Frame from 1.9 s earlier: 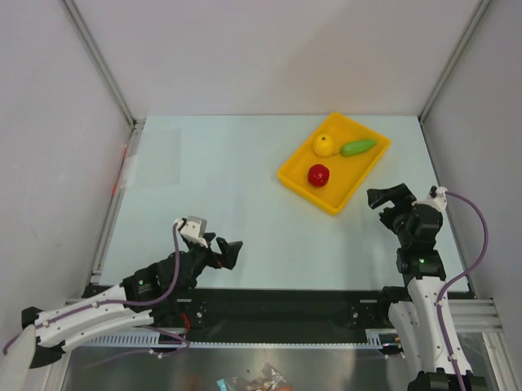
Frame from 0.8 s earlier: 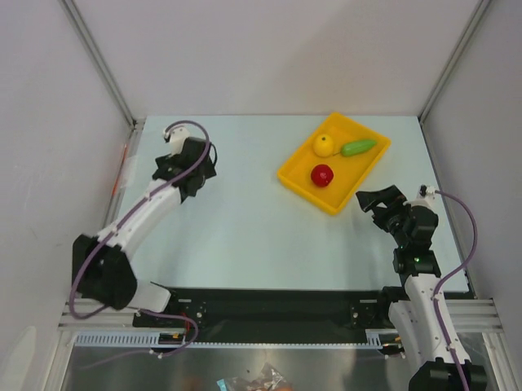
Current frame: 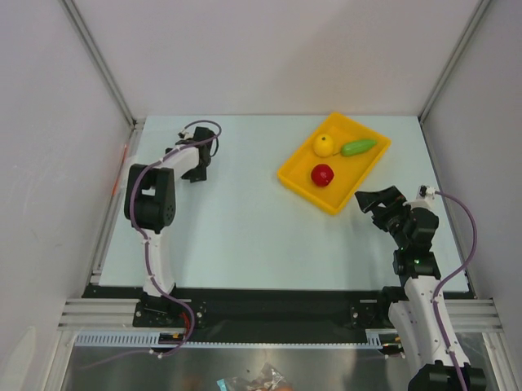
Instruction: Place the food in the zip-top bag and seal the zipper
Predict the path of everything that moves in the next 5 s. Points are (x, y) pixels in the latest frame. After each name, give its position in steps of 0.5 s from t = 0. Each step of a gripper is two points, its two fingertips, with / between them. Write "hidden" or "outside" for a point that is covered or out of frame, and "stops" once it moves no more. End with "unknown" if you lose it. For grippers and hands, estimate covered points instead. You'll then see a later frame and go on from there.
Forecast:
clear zip-top bag with orange zipper: (150, 160) (150, 160) (150, 160) (150, 160) (149, 160) (162, 163) (215, 190) (261, 216) (261, 220) stops
robot's left gripper: (167, 181)/(189, 181) (167, 175)/(179, 175) (167, 174)/(178, 174) (171, 169)/(180, 169) (173, 173)/(173, 173) (186, 176)/(186, 176) (244, 193)/(244, 193) (281, 225)/(289, 226) (254, 207)/(276, 213) (226, 209)/(250, 211) (218, 210)/(243, 210)
robot's right gripper: (357, 192)/(372, 206) (358, 192)/(373, 204) (359, 191)/(374, 203) (360, 192)/(375, 204) (362, 191)/(377, 203) (362, 191)/(377, 203) (361, 193)/(377, 204) (357, 194)/(374, 203) (333, 201)/(350, 205) (300, 215)/(320, 218) (294, 214)/(297, 214)

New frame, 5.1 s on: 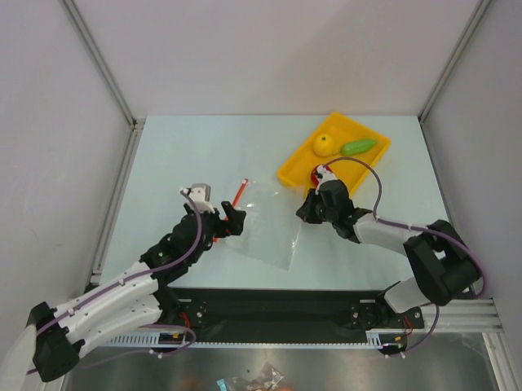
clear zip-top bag with orange zipper: (263, 222) (289, 214) (289, 214) (289, 214) (290, 214) (295, 218) (303, 228) (304, 230) stops
robot's left gripper: (219, 211)/(243, 211) (222, 215)/(247, 215) (213, 218)/(234, 212) (193, 219)/(209, 206) (192, 222)/(208, 208) (193, 223)/(209, 209) (213, 224)/(232, 215) (242, 214)/(254, 213) (251, 221)/(259, 220) (255, 221)/(263, 219) (260, 221)/(266, 220)
robot's right gripper: (298, 212)/(298, 212) (318, 201)/(339, 204) (302, 210)/(324, 207) (239, 227)/(264, 220) (235, 230)/(254, 226) (257, 235)/(258, 234) (272, 241)/(272, 241) (286, 241)/(286, 241) (287, 243)/(287, 243) stops

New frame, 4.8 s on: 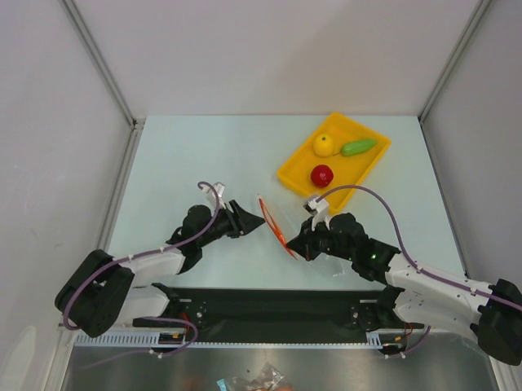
clear zip-top bag with orange zipper: (305, 234) (300, 232) (295, 231) (291, 230) (287, 229) (283, 229) (278, 229) (277, 230) (275, 228) (271, 227) (269, 227)
robot's left gripper: (257, 221)/(264, 220) (266, 219)/(267, 219) (267, 215)/(267, 215) (266, 220)/(266, 220) (265, 220)/(265, 220) (265, 220)/(265, 220) (261, 217)/(261, 217) stops
robot's right gripper: (287, 244)/(287, 244) (285, 249)/(285, 249) (276, 250)/(287, 241) (267, 232)/(276, 225) (262, 237)/(274, 227) (264, 231)/(272, 225) (269, 230)/(281, 222) (258, 235)/(272, 225) (269, 227)/(280, 220) (269, 226)/(281, 219) (263, 233)/(274, 225)

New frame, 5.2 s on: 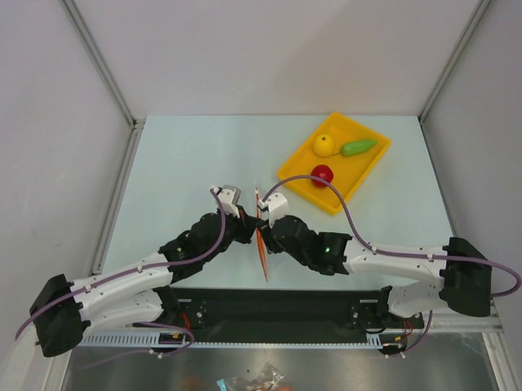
clear zip-top bag with orange zipper: (269, 227) (270, 227) (272, 227) (272, 227) (273, 226) (275, 226) (273, 230) (261, 225) (229, 223) (249, 220) (245, 223)
robot's left gripper: (260, 219)/(260, 219) (260, 219)/(260, 219) (260, 218)/(260, 218) (260, 218)/(260, 218) (260, 216)/(260, 216) (262, 216)/(262, 216) (263, 219)/(263, 219) (260, 216)/(260, 216) (222, 205)/(222, 205) (257, 206)/(257, 206) (257, 206)/(272, 209)
robot's right gripper: (262, 234)/(273, 226) (261, 232)/(272, 225) (257, 233)/(270, 225) (264, 231)/(271, 227) (270, 228)/(277, 225) (265, 227)/(277, 222) (268, 226)/(277, 222) (271, 222)/(271, 222) (243, 213)/(243, 213) (266, 198)/(266, 198) (273, 211)/(273, 211)

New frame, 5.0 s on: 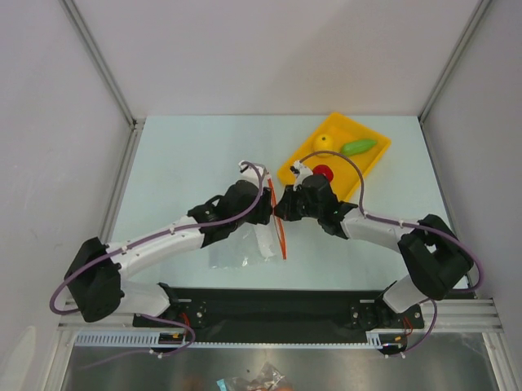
clear zip-top bag with orange zipper: (245, 223) (247, 221) (251, 218) (251, 216) (253, 206) (251, 206) (248, 208) stops
red round fruit: (322, 175) (322, 175) (322, 175) (322, 175) (322, 175) (322, 175) (322, 175) (322, 178) (323, 189) (295, 197) (280, 204)
robot's left gripper: (257, 206)/(272, 209) (269, 208)/(282, 211) (275, 210)/(279, 212) (270, 215)/(270, 215) (261, 209)/(261, 209) (258, 207)/(258, 207) (262, 205)/(262, 205) (264, 206)/(264, 206) (265, 206)/(265, 206) stops
robot's right gripper: (273, 211)/(273, 211) (275, 211)/(275, 211) (280, 211)/(280, 211) (280, 208)/(280, 208) (287, 204)/(287, 204) (282, 201)/(295, 201) (299, 182)/(324, 184) (312, 164)/(337, 170) (316, 182)/(336, 186) (284, 196)/(301, 191) (271, 203)/(285, 198)

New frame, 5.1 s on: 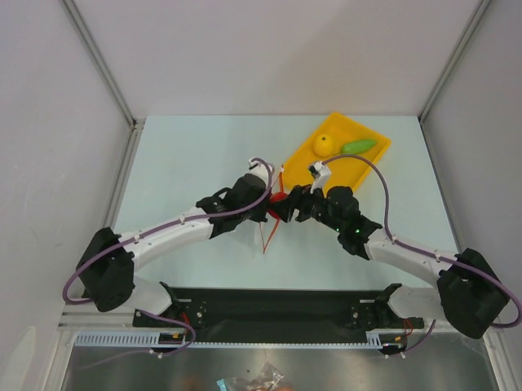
clear zip-top bag with orange zipper: (249, 210) (254, 211) (250, 212) (247, 217) (245, 222) (251, 228) (254, 219) (254, 206) (253, 200) (248, 200) (235, 199)
red round fruit: (279, 204) (281, 205) (278, 207) (273, 208) (270, 207) (273, 209) (273, 209) (263, 209) (247, 213) (242, 214) (228, 215)
robot's left gripper: (268, 209)/(268, 209) (270, 209)/(270, 209) (270, 206)/(270, 206) (266, 215)/(266, 215) (265, 215)/(265, 215) (268, 209)/(268, 209) (268, 210)/(268, 210) (258, 198)/(258, 198) (252, 192)/(252, 192) (251, 194)/(251, 194) (232, 188)/(232, 188)
robot's right gripper: (270, 205)/(285, 200) (272, 204)/(289, 202) (266, 209)/(283, 203) (262, 216)/(277, 201) (255, 213)/(271, 201) (254, 213)/(268, 204) (260, 214)/(281, 202) (260, 215)/(280, 198) (271, 202)/(288, 194) (278, 200)/(278, 200) (262, 191)/(262, 191)

